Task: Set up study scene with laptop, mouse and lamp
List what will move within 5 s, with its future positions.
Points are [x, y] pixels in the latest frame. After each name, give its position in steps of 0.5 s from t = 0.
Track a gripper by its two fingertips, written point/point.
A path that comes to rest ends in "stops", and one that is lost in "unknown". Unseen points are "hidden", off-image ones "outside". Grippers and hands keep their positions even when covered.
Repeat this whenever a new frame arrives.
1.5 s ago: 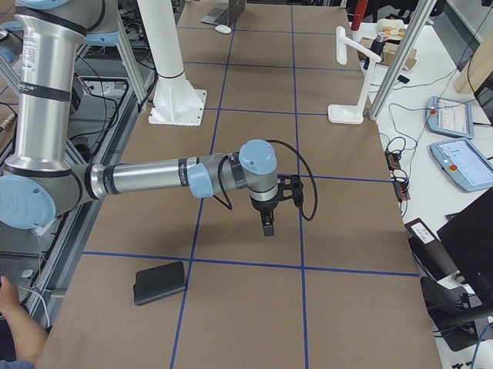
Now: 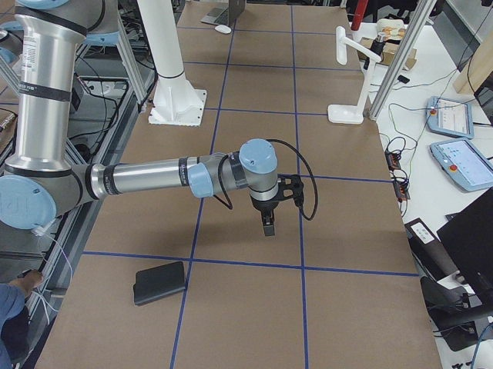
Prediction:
robot's right gripper: [268, 207]/[271, 232] [268, 209]/[270, 234] [267, 211]/[269, 236] [267, 211]/[270, 236] [268, 211]/[271, 236] [269, 209]/[273, 233] [267, 205]/[272, 229] [264, 201]/[270, 225] [262, 198]/[267, 222] stops

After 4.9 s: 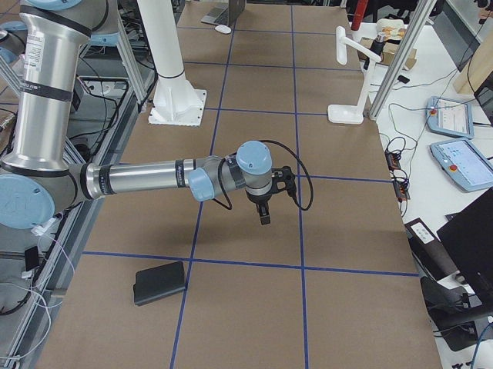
grey laptop: [226, 12] [229, 11] [231, 9] [239, 6] [252, 2] [264, 15] [276, 27] [277, 48] [270, 74] [270, 92] [277, 102]
robot's left gripper: outside outside outside outside outside outside outside [287, 17]/[288, 17] [281, 42]/[282, 43] [285, 63]/[286, 63] [298, 79]/[299, 79]
robot's right gripper: [260, 195]/[265, 219] [260, 195]/[265, 219] [260, 193]/[266, 217] [260, 193]/[266, 217] [261, 192]/[267, 216] [266, 194]/[272, 217] [271, 197]/[277, 220] stops

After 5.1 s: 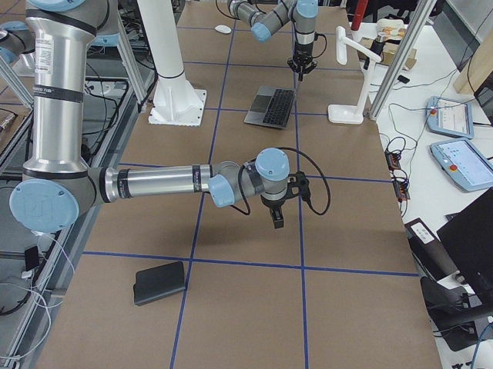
grey laptop: [278, 104] [288, 104] [298, 104] [304, 103] stops
robot's left gripper: [299, 80]/[300, 81] [309, 82]/[310, 82] [319, 80]/[320, 80] [321, 79]/[323, 79] [310, 74]/[328, 72] [290, 59]/[309, 58] [272, 43]/[288, 44] [264, 32]/[274, 37] [271, 19]/[274, 27] [279, 4]/[278, 12] [280, 2]/[278, 9]
robot's right gripper: [271, 199]/[277, 223] [271, 200]/[277, 224] [270, 201]/[276, 225] [270, 202]/[275, 226] [270, 203]/[275, 227] [271, 203]/[276, 227] [272, 204]/[277, 228] [274, 203]/[277, 227] [262, 205]/[263, 230] [236, 222]/[243, 246] [213, 236]/[226, 258]

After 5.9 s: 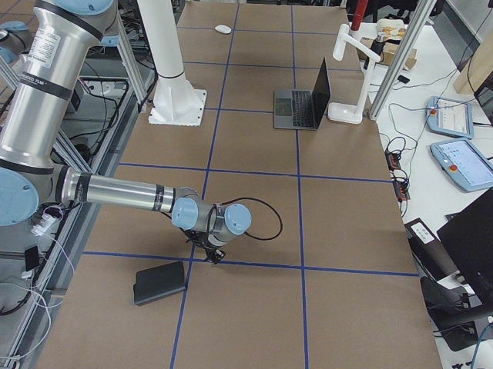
robot's left gripper: outside/[279, 7] outside/[278, 4] outside/[277, 2] outside outside outside outside outside stops
robot's right gripper: [189, 241]/[205, 258] [185, 250]/[202, 265] [178, 259]/[195, 274] [176, 262]/[193, 276] [174, 261]/[192, 275] [169, 264]/[186, 278] [165, 267]/[182, 282] [164, 267]/[180, 281] [163, 263]/[179, 277] [161, 261]/[177, 275] [157, 259]/[173, 273]

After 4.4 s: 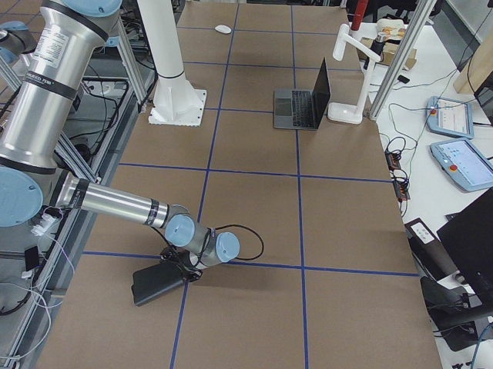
black mouse pad: [158, 281] [156, 281] [155, 280] [153, 280] [150, 279] [153, 270] [161, 257] [191, 225] [220, 202] [248, 191] [276, 180]
robot's right gripper: [162, 261]/[178, 275] [158, 260]/[174, 274] [157, 255]/[172, 270] [157, 254]/[170, 267] [160, 259]/[163, 262] [162, 260]/[162, 260] [172, 237]/[172, 238] [194, 205]/[194, 205] [231, 174]/[232, 174] [261, 158]/[261, 158] [280, 163]/[280, 163]

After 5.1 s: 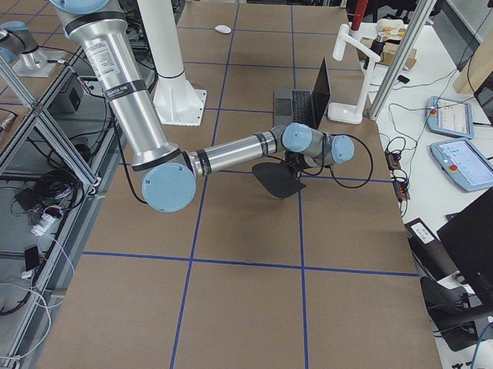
black mouse pad: [279, 178] [284, 173] [290, 167] [297, 160] [299, 155] [301, 153] [305, 156] stops
robot's right gripper: [281, 163]/[281, 164] [286, 155]/[286, 156] [292, 147]/[292, 147] [300, 142]/[300, 142] [302, 137]/[302, 137] [304, 133]/[304, 133] [307, 126]/[306, 133] [313, 115]/[312, 134] [318, 112]/[316, 131] [317, 132]/[318, 152] [321, 160]/[324, 180]

